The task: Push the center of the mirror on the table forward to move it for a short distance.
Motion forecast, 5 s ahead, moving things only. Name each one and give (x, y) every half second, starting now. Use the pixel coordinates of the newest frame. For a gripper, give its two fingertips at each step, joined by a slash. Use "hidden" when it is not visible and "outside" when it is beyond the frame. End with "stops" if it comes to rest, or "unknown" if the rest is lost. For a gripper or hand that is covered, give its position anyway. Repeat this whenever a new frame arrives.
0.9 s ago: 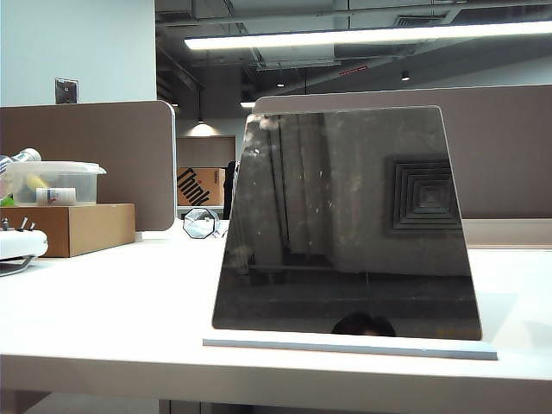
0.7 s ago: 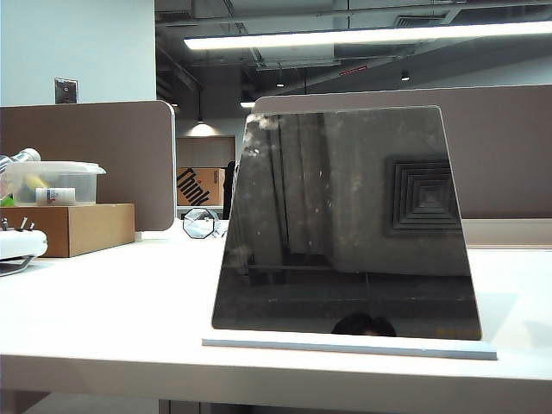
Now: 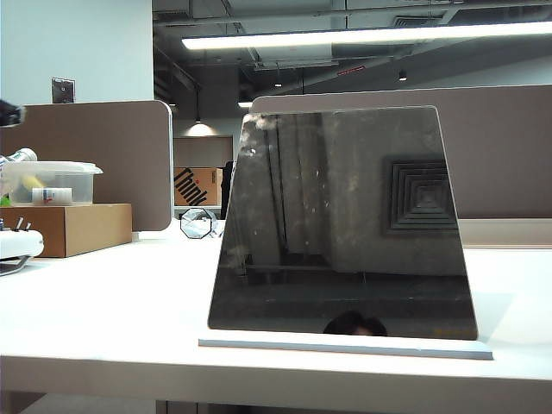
rectangular mirror with stand: (342, 228) (341, 228) (334, 229) (334, 229) (334, 229) (335, 227) (339, 223) (341, 217) (343, 212) (348, 208) (357, 205)
robot's left gripper: (20, 116)/(20, 116) (42, 107)/(42, 107) (42, 107)/(42, 107) (42, 107)/(42, 107) (42, 107)/(42, 107) (42, 107)/(42, 107) (42, 107)/(42, 107) (42, 107)/(42, 107) (28, 113)/(28, 113) (7, 119)/(7, 119) (6, 119)/(6, 119)
robot's right gripper: outside outside outside (338, 96)/(338, 96) (320, 181)/(320, 181) (326, 202)/(326, 202) (334, 214)/(334, 214) (335, 208)/(335, 208) (338, 218)/(338, 218) (347, 217)/(347, 217) (358, 212)/(358, 212)

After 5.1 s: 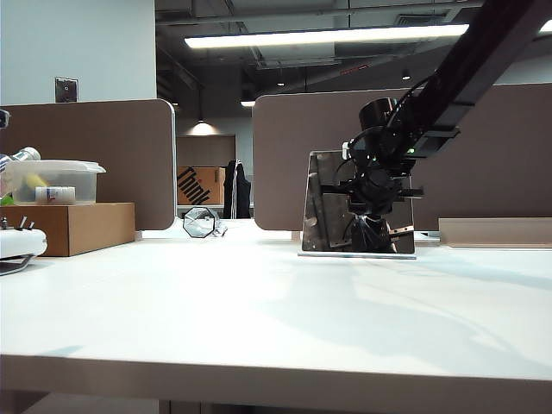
robot's left gripper: (6, 120)/(6, 120) (6, 120)/(6, 120) (5, 120)/(5, 120) outside outside stops
robot's right gripper: (359, 211)/(359, 211) (360, 206)/(360, 206) (351, 161)/(351, 161) outside outside outside outside outside outside stops

